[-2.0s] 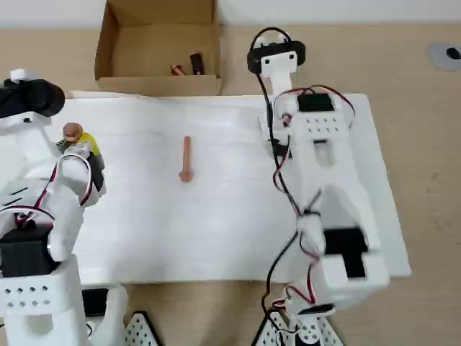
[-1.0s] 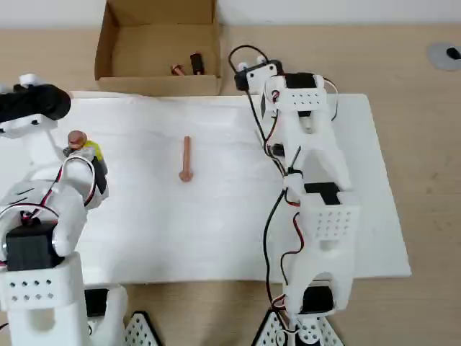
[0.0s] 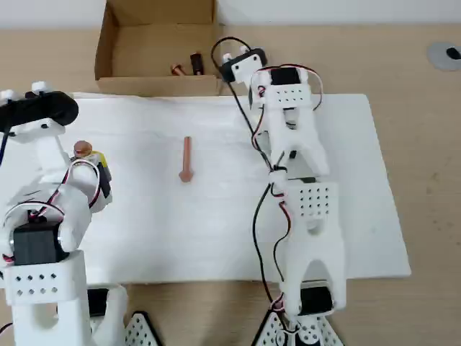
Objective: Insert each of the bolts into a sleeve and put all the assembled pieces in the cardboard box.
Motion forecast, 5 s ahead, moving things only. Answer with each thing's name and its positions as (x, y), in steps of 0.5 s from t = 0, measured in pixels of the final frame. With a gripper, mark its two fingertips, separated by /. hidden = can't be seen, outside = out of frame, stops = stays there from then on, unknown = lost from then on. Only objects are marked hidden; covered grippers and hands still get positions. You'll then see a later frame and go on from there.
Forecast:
copper bolt: (89, 154) (90, 156) (88, 154) (71, 143) (57, 158) (104, 146) (130, 134) (132, 130) (146, 134) (142, 132) (161, 130)
black sleeve: hidden hidden hidden hidden (206, 173) (178, 177) (160, 176) (161, 173) (166, 173) (169, 164) (176, 169)
left gripper: (79, 155)/(93, 152) (80, 157)/(94, 154) (78, 154)/(92, 151) (58, 144)/(72, 139) (39, 163)/(57, 154) (85, 151)/(103, 142) (109, 139)/(128, 131) (113, 131)/(132, 125) (131, 129)/(148, 126) (128, 123)/(144, 122) (147, 121)/(164, 121)
right gripper: (269, 130)/(284, 123) (266, 119)/(281, 111) (258, 107)/(273, 99) (228, 114)/(243, 104) (198, 179)/(213, 166) (170, 182)/(185, 169) (151, 179)/(168, 166) (151, 174)/(169, 160) (155, 173)/(173, 159) (158, 164)/(175, 149) (166, 170)/(182, 154)

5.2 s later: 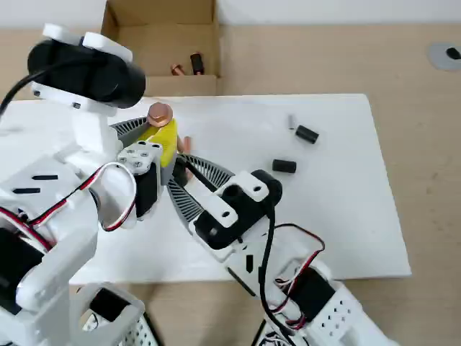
copper bolt: (169, 129) (169, 134) (170, 132) (170, 134) (169, 139) (169, 143) (171, 142) (173, 140) (179, 136) (175, 141) (158, 145)
black sleeve: (179, 172) (179, 174) (179, 173) (180, 172) (180, 173) (180, 173) (184, 169) (185, 168) (185, 168) (185, 168) (197, 162)
left gripper: (154, 120)/(172, 120) (156, 124)/(174, 125) (157, 121)/(174, 123) (157, 123)/(174, 125) (156, 128)/(174, 130) (155, 133)/(174, 135) (158, 132)/(176, 135) (160, 129)/(178, 131) (167, 125)/(184, 129) (163, 130)/(181, 133) (146, 136)/(164, 145)
right gripper: (169, 172)/(184, 156) (169, 174)/(184, 159) (169, 173)/(184, 158) (169, 173)/(185, 157) (170, 173)/(185, 157) (170, 173)/(185, 157) (175, 170)/(190, 153) (176, 169)/(191, 152) (176, 169)/(191, 152) (176, 169)/(191, 152) (187, 161)/(203, 147)

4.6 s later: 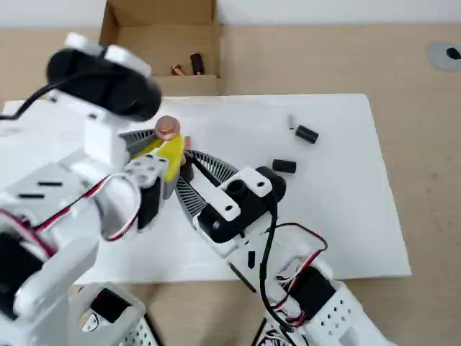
copper bolt: (174, 142) (153, 146) (133, 150) (116, 153) (117, 152) (122, 145) (128, 138) (129, 132) (131, 127) (132, 121) (132, 120)
black sleeve: (185, 168) (200, 160) (215, 152) (227, 146) (228, 150) (228, 150) (228, 151) (228, 151) (228, 151) (228, 151) (233, 152)
left gripper: (161, 132)/(180, 134) (142, 138)/(159, 147) (123, 143)/(139, 161) (103, 146)/(117, 169) (84, 139)/(99, 161) (99, 139)/(112, 167) (97, 124)/(112, 143) (106, 120)/(124, 132) (114, 116)/(135, 121) (122, 112)/(146, 110) (122, 107)/(150, 113)
right gripper: (176, 169)/(191, 152) (190, 160)/(207, 145) (204, 151)/(222, 138) (216, 144)/(235, 133) (216, 148)/(236, 137) (216, 148)/(236, 137) (217, 150)/(236, 138) (217, 150)/(236, 138) (217, 150)/(236, 138) (217, 150)/(236, 138) (221, 150)/(241, 139)

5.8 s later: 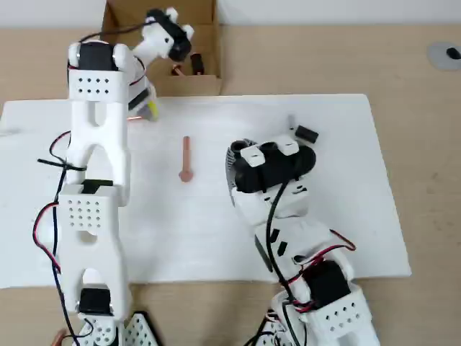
copper bolt: (187, 159) (187, 159) (187, 159) (187, 159) (190, 149) (197, 133) (202, 115) (206, 99) stops
white paper sheet: (189, 187) (189, 187) (189, 187) (189, 187) (185, 183) (180, 176) (142, 170) (59, 170) (9, 187) hidden (22, 187)
left gripper: (121, 99)/(155, 118) (123, 110)/(158, 133) (115, 116)/(144, 138) (115, 120)/(139, 142) (116, 113)/(136, 131) (114, 99)/(128, 109) (112, 91)/(124, 97) outside outside outside outside
right gripper: (228, 150)/(249, 141) (228, 150)/(249, 141) (228, 150)/(249, 141) (228, 152)/(248, 143) (228, 153)/(248, 145) (228, 154)/(248, 145) (228, 154)/(248, 146) (228, 155)/(248, 147) (228, 159)/(249, 151) stops

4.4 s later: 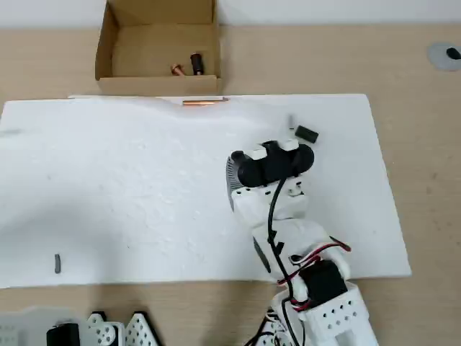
copper bolt: hidden hidden (134, 195) (146, 266) (134, 306) stops
white paper sheet: hidden (14, 180) (54, 216) (50, 231) (50, 231) (48, 236) (51, 242) (52, 244) (52, 244) (50, 244) (48, 245)
left gripper: outside outside (101, 172)/(112, 175) (100, 169)/(112, 175) (116, 161)/(134, 171) (130, 146)/(149, 157) (174, 101)/(189, 111) (200, 97)/(214, 112) (200, 96)/(214, 109) (195, 96)/(204, 106) (184, 97)/(196, 110)

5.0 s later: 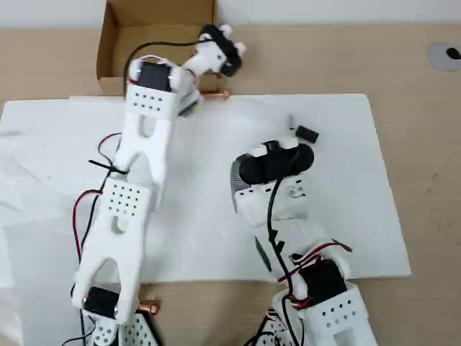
left gripper: (184, 97)/(196, 110) (200, 99)/(230, 131) (206, 99)/(234, 124) (180, 96)/(197, 111) (156, 94)/(166, 100) (138, 96)/(153, 97) (108, 87)/(133, 84) (88, 129)/(116, 127) (117, 112)/(142, 118) (158, 101)/(180, 109) (193, 96)/(211, 106)

